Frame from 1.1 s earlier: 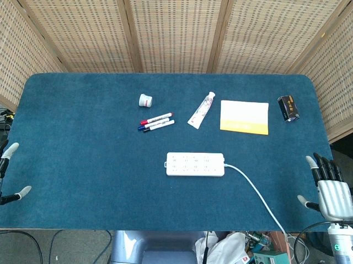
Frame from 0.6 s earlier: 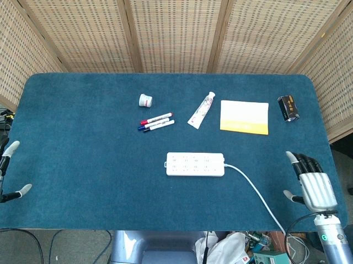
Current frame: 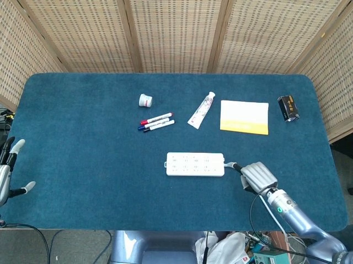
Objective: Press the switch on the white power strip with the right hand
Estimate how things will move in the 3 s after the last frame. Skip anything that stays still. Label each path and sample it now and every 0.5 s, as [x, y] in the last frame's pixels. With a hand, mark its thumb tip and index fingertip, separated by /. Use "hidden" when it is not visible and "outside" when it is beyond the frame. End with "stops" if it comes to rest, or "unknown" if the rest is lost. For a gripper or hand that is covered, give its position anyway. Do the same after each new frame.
right robot hand: [243, 179]/[225, 165] [228, 175]/[215, 163] [227, 175]/[214, 164] [228, 173]/[215, 161] [227, 173]/[214, 162] [226, 174]/[214, 163] [231, 168]/[216, 150]

